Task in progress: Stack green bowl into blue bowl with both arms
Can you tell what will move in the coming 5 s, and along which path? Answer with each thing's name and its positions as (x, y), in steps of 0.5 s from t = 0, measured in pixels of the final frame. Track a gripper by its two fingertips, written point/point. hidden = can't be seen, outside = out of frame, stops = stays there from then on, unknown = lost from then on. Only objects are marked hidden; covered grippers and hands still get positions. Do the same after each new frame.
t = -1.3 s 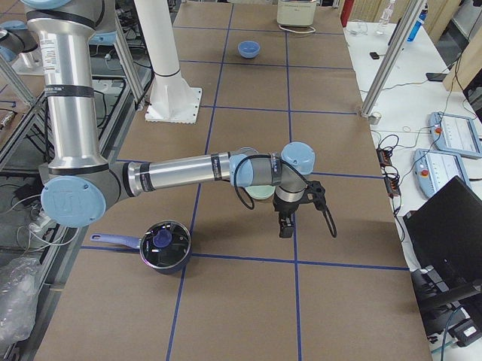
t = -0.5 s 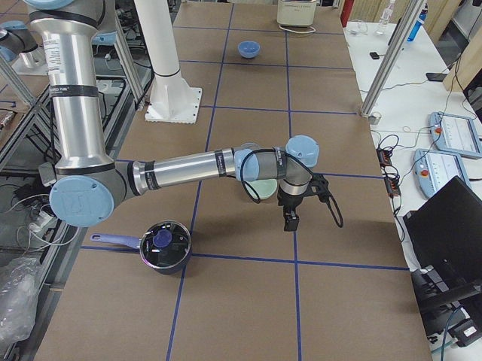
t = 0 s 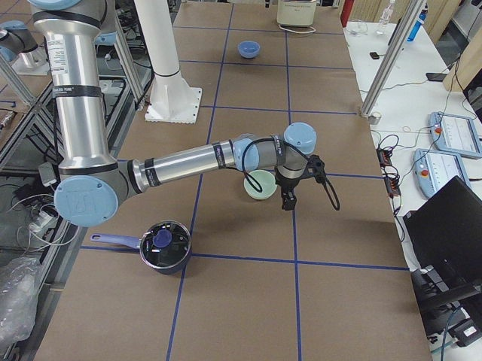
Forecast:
right gripper: (288, 210)/(288, 205) (280, 211)/(280, 205) (272, 211)/(272, 206) (265, 212)/(264, 206) (265, 214)/(263, 208) (264, 215)/(263, 209) (264, 215)/(263, 209) (266, 211)/(265, 207) (267, 209)/(266, 205) (268, 207)/(267, 203) (269, 206)/(269, 202)

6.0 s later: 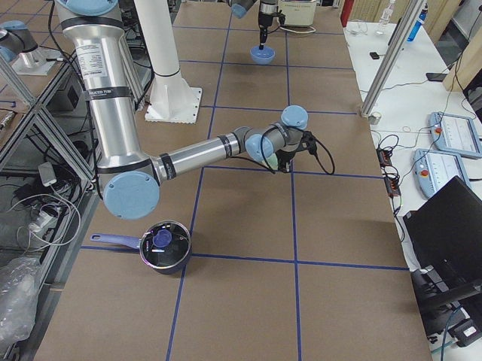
green bowl: (277, 156) (279, 137) (281, 118) (282, 102) (280, 94) (279, 94) (279, 93) (279, 92) (279, 92) (276, 95) (276, 96)
blue bowl: (262, 55) hidden hidden hidden (273, 103) stops
right gripper: (285, 173)/(284, 169) (286, 152)/(285, 149) (286, 132)/(286, 128) (286, 115)/(286, 112) (284, 107)/(283, 104) (282, 106)/(282, 103) (282, 105)/(281, 102) (282, 104)/(281, 102) (282, 103)/(281, 101) (279, 105)/(279, 103) (279, 106)/(278, 104)
left gripper: (261, 50)/(261, 48) (264, 61)/(264, 59) (267, 71)/(267, 69) (269, 83)/(269, 81) (271, 96)/(271, 94) (271, 97)/(271, 94) (275, 89)/(275, 86) (282, 76)/(282, 73) (287, 66)/(287, 63) stops

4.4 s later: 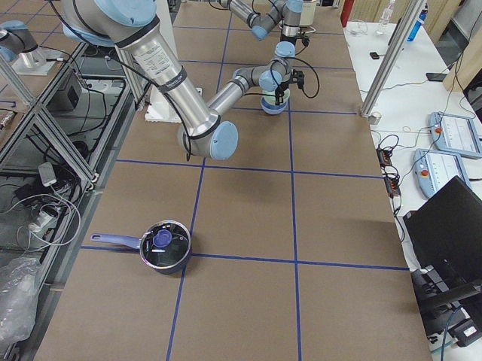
right gripper: (279, 105)/(279, 103) (279, 106)/(278, 104) (278, 107)/(278, 105) (278, 108)/(277, 105) (277, 108)/(277, 106) (277, 109)/(276, 107) (276, 110)/(276, 106) (278, 109)/(277, 105) (281, 109)/(281, 104) (290, 117)/(290, 113) (303, 131)/(303, 127)
left gripper: (286, 65)/(286, 62) (286, 65)/(286, 62) (286, 65)/(286, 62) (286, 65)/(286, 62) (286, 65)/(286, 62) (286, 65)/(286, 62) (286, 65)/(286, 62) (286, 64)/(286, 61) (287, 64)/(287, 61) (288, 50)/(288, 48) (289, 30)/(289, 28)

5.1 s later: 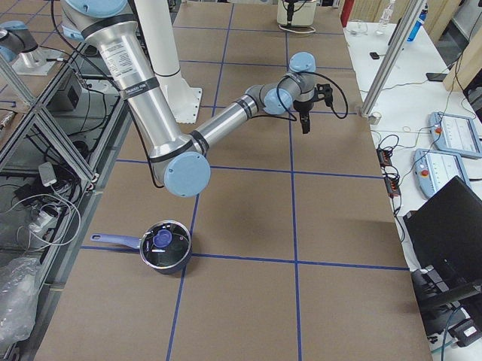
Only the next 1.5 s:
right gripper: (306, 134)/(306, 129) (294, 169)/(294, 164) (281, 205)/(282, 199) (270, 238)/(270, 232)

